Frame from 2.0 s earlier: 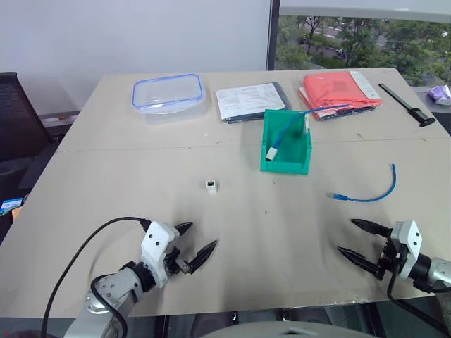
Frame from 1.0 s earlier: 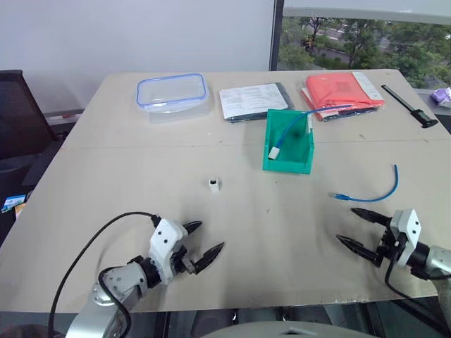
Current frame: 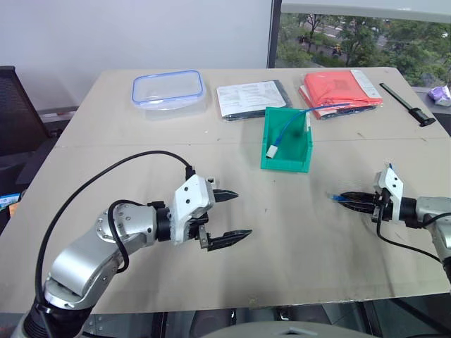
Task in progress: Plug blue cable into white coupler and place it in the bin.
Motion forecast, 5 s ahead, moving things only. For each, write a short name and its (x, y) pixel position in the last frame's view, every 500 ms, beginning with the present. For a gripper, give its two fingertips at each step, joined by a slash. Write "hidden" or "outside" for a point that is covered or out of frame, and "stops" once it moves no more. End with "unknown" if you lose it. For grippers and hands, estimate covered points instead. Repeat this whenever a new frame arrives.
blue network cable: (372, 192) (336, 192) (293, 192) (293, 192) (305, 186) (317, 181) (326, 177) (342, 178) (338, 175) (359, 148) (354, 146)
left gripper: (239, 195)/(252, 230) (228, 196)/(240, 230) (231, 193)/(242, 225) (249, 190)/(256, 218) (266, 190)/(272, 209) (282, 190)/(287, 201) (297, 190)/(301, 194) (302, 193)/(307, 196) (292, 187)/(302, 202) (211, 180)/(231, 193) (193, 182)/(216, 187)
right gripper: (340, 194)/(338, 201) (303, 193)/(300, 199) (268, 196)/(267, 207) (306, 203)/(297, 230) (308, 198)/(302, 220) (309, 193)/(306, 210) (311, 187)/(309, 197) (311, 184)/(308, 187) (309, 182)/(306, 186) (323, 151)/(320, 155) (316, 151)/(313, 156)

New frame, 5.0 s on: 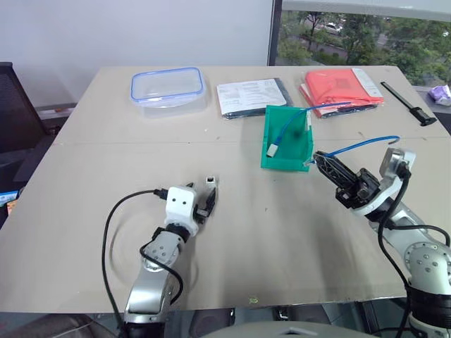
blue network cable: (354, 146) (354, 148) (354, 148) (362, 148) (361, 147) (355, 149) (351, 151) (350, 151) (348, 151) stops
white coupler: (210, 184) (211, 180) (211, 180) (209, 180) (206, 181) (203, 183) (201, 183) (200, 183) (199, 183) (201, 181) (206, 180)
left gripper: (193, 182)/(216, 187) (202, 175)/(225, 180) (204, 175)/(226, 179) (201, 177)/(222, 177) (193, 176)/(213, 176) (189, 184)/(210, 183) (184, 189)/(206, 188) (178, 191)/(202, 189) (173, 192)/(198, 191) (181, 193)/(206, 193) (195, 180)/(216, 180)
right gripper: (316, 151)/(313, 156) (317, 152)/(314, 156) (317, 152)/(314, 156) (322, 153)/(318, 157) (321, 153)/(318, 157) (317, 155)/(313, 159) (314, 156)/(310, 160) (312, 157)/(309, 161) (311, 158)/(307, 162) stops

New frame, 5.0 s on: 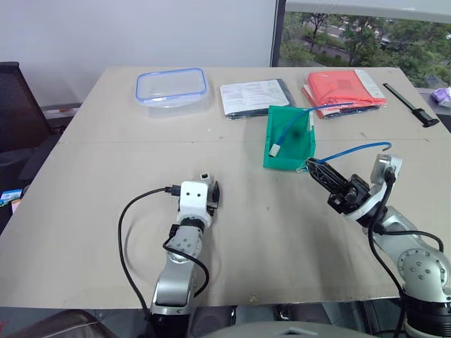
blue network cable: (346, 151) (343, 151) (326, 148) (303, 155) (301, 163) (297, 165) (296, 168) (299, 148) (315, 95) (293, 108) (288, 115)
white coupler: (206, 180) (202, 177) (241, 185) (272, 202) (273, 207) (273, 209) (271, 209) (268, 190) (282, 138) (282, 142) (284, 144)
left gripper: (195, 180)/(216, 180) (197, 177)/(206, 177) (237, 183)/(248, 188) (272, 198)/(274, 209) (273, 204)/(276, 215) (273, 204)/(275, 216) (271, 205)/(273, 216) (267, 192)/(271, 215) (251, 150)/(266, 168) (231, 136)/(251, 149) (212, 154)/(233, 167)
right gripper: (309, 158)/(306, 162) (306, 157)/(303, 161) (288, 160)/(285, 165) (269, 186)/(268, 193) (273, 196)/(272, 203) (270, 198)/(270, 206) (268, 199)/(268, 206) (270, 176)/(268, 183) (286, 122)/(283, 126) (301, 115)/(294, 121) (362, 145)/(343, 165)

